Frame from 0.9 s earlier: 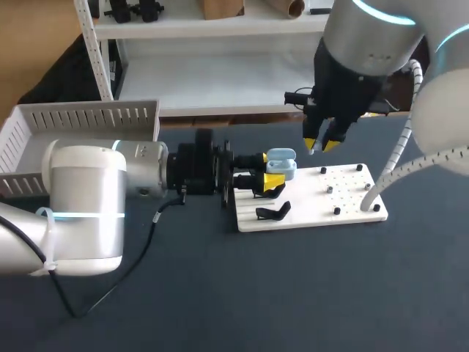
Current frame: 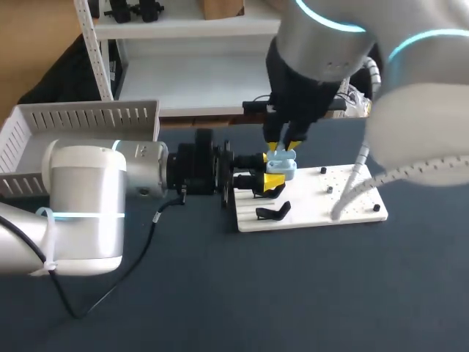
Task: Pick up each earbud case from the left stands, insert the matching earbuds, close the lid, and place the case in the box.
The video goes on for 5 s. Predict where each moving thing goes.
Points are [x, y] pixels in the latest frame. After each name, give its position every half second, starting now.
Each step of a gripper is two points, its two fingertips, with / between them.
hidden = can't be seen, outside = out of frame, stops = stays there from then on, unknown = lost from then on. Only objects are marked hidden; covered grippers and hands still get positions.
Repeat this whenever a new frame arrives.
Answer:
light blue earbud: [279, 150] [274, 152] [272, 155] [272, 157] [273, 157] [274, 157] [275, 157] [275, 160] [275, 162] stops
robot's right gripper: [276, 147]/[286, 147] [270, 149]/[280, 148] [268, 153]/[277, 152] [269, 155]/[278, 154] [270, 154]/[279, 154] [269, 152]/[278, 151] [270, 155]/[280, 154] [271, 156]/[281, 155] [273, 158]/[282, 158] [262, 155]/[293, 153] [284, 130]/[334, 138]

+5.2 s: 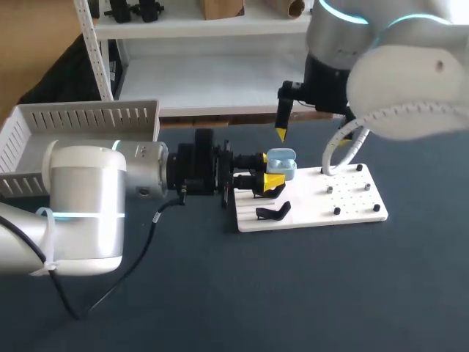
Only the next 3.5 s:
light blue earbud case: [281, 164] [281, 167] [281, 168] [259, 147] [220, 123] [180, 110] [144, 114] [125, 117]
robot's left gripper: [283, 166]/[284, 175] [283, 166]/[284, 175] [283, 166]/[284, 175] [263, 145]/[265, 155] [215, 122]/[218, 132] [180, 109]/[184, 118] [144, 116]/[149, 122] [111, 120]/[118, 125]
robot's right gripper: [287, 137]/[336, 145] [288, 153]/[338, 161] [295, 129]/[346, 140] [323, 131]/[373, 148] stops

